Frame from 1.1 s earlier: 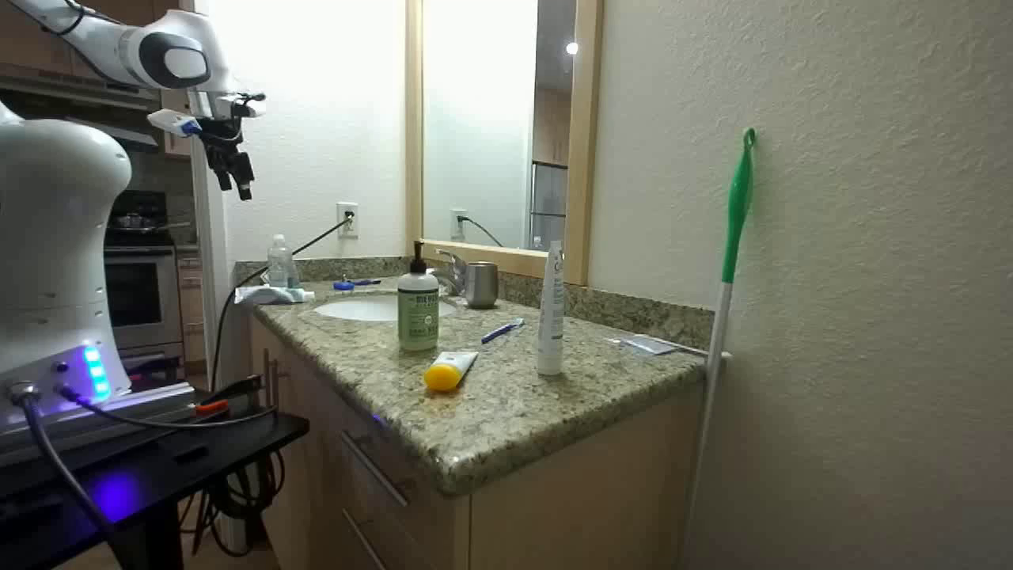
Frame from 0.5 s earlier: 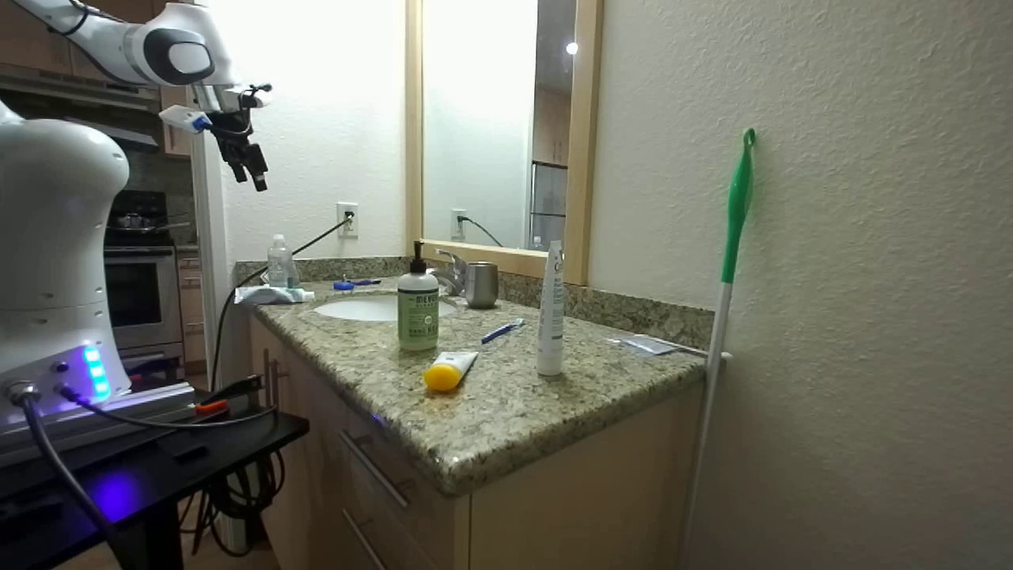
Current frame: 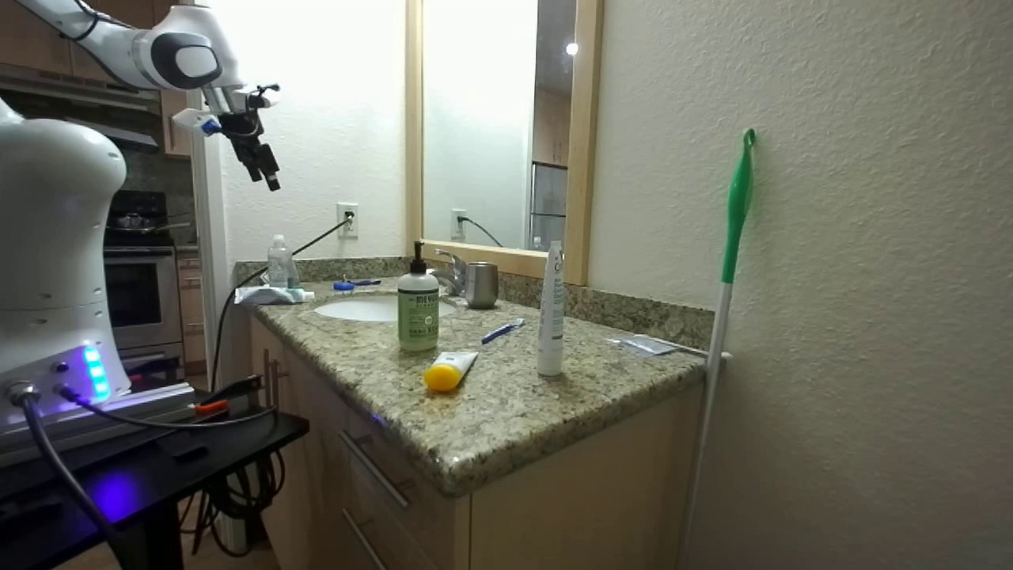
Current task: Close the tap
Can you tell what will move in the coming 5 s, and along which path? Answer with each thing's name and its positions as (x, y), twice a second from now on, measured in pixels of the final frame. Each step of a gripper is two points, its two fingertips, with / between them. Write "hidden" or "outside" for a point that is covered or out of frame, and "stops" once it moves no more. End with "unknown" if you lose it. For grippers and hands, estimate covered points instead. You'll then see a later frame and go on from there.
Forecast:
gripper: (277, 188)/(259, 181) (344, 204)/(334, 192) (363, 210)/(352, 205) (418, 202)/(406, 209) (425, 199)/(414, 206) (442, 210)/(430, 215) (448, 225)/(436, 229) (457, 235)/(445, 239) (454, 241)/(441, 244) (452, 247)/(439, 249) (451, 259)/(440, 259)

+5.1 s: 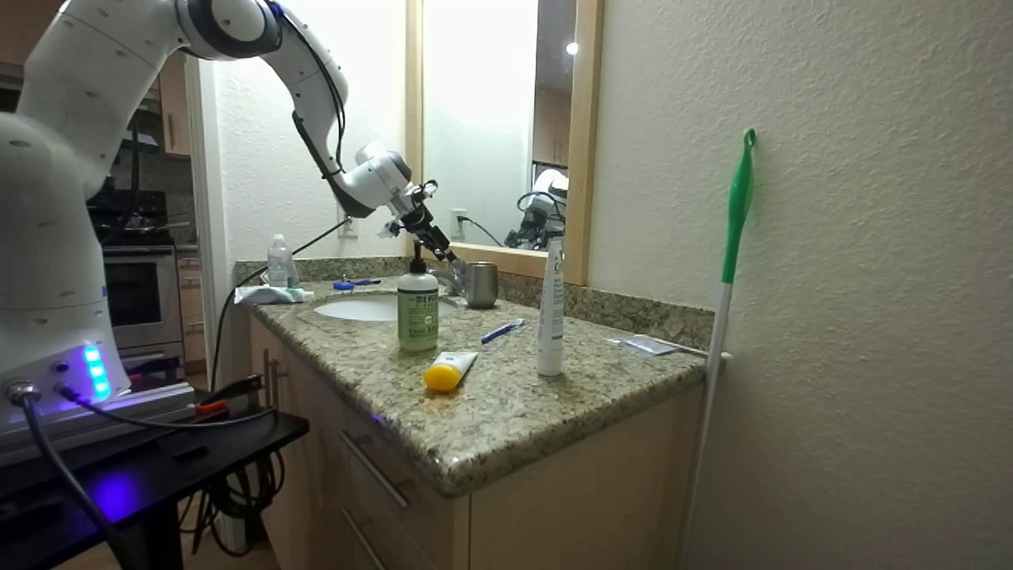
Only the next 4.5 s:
gripper: (451, 260)/(441, 260) (445, 258)/(435, 255) (456, 241)/(447, 239) (457, 237)/(451, 238) (452, 254)/(448, 251) (450, 257)/(447, 252) (447, 258)/(445, 251) (444, 258)/(443, 250) (441, 261)/(442, 252) (437, 263)/(440, 255)

